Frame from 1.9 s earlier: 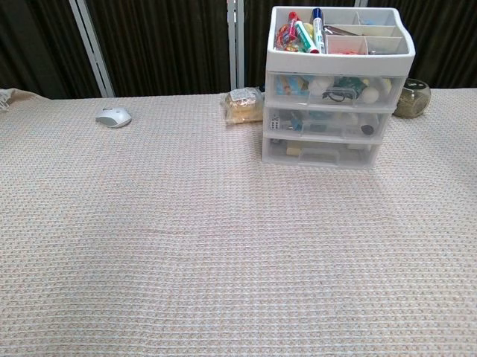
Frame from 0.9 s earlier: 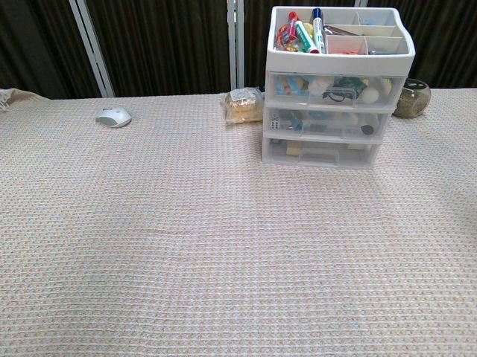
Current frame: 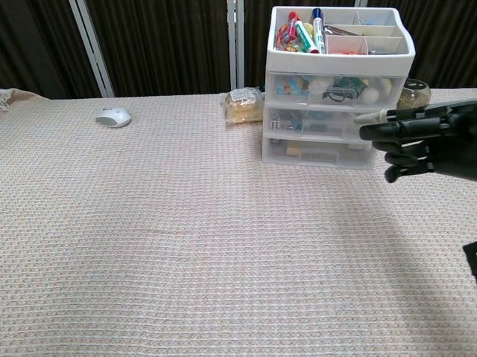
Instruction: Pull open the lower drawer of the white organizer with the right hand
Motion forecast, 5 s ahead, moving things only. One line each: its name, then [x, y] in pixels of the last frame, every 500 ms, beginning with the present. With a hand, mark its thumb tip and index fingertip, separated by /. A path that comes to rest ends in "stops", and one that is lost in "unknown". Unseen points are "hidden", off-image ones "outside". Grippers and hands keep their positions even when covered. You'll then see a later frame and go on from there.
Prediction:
white drawer organizer: [333, 88] [333, 88] [333, 88] [333, 87] [331, 87] [326, 87] [325, 89] [327, 93] [330, 96] [333, 100] [333, 100]
clear plastic drawer: [326, 120] [326, 120] [326, 120] [326, 120] [324, 118] [320, 119] [319, 123] [321, 127] [325, 133] [331, 144] [333, 149]
small white cylinder: [352, 120] [352, 120] [352, 120] hidden hidden hidden hidden hidden hidden [344, 144] [344, 145]
black robot hand: [355, 120]/[361, 133] [338, 127]/[333, 134] [324, 130]/[314, 130] [317, 127]/[309, 122] [312, 125]/[306, 118] [301, 126]/[299, 120] [298, 131]/[299, 123] [300, 134]/[305, 127] [306, 142]/[313, 137] [312, 162]/[322, 159] [325, 177]/[331, 171]

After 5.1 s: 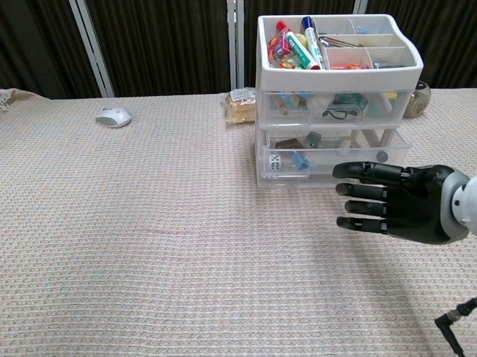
clear plastic drawer: [333, 150] [333, 150] [333, 150] [333, 150] [333, 150] [333, 150] [333, 150] [333, 150] [333, 150] [336, 155] [341, 164]
small white cylinder: [344, 145] [344, 145] [344, 145] [344, 145] [344, 145] [344, 145] [344, 145] [344, 145] [344, 145] [348, 152] [355, 162]
black robot hand: [328, 179]/[333, 173] [412, 155]/[408, 142] [457, 99]/[449, 114] [474, 77]/[474, 109] [475, 92]/[476, 132] [444, 108]/[469, 151] [402, 128]/[432, 177] [379, 141]/[406, 185] [371, 151]/[391, 185] [376, 163]/[393, 185] [388, 174]/[407, 195]

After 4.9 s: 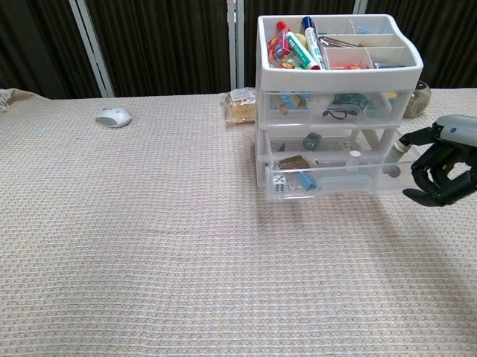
clear plastic drawer: [340, 162] [347, 171] [348, 176] stops
small white cylinder: [353, 160] [362, 170] [361, 175] stops
black robot hand: [385, 171]/[403, 192] [398, 186]/[420, 209] [392, 158]/[422, 206] [397, 129]/[426, 181] [379, 124]/[390, 154] [356, 145]/[364, 169] [358, 148]/[365, 173] [361, 152]/[367, 179] [364, 160]/[370, 180] [358, 154]/[366, 177] [356, 158]/[364, 180]

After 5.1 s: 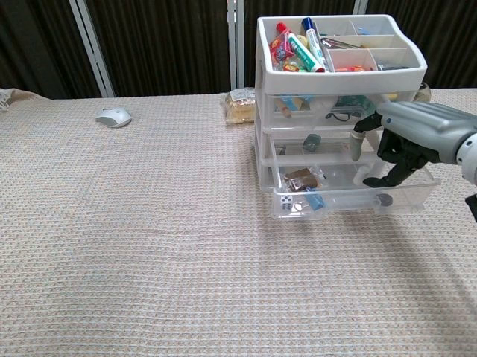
small white cylinder: [361, 176] [361, 176] [361, 175] [360, 175] [361, 170] [371, 147] [455, 106] hidden hidden hidden hidden
black robot hand: [356, 159]/[364, 181] [356, 163]/[362, 183] [356, 165]/[359, 179] [355, 168]/[358, 178] [356, 163]/[359, 173] [367, 141]/[370, 151] [452, 97]/[453, 108] outside outside outside outside

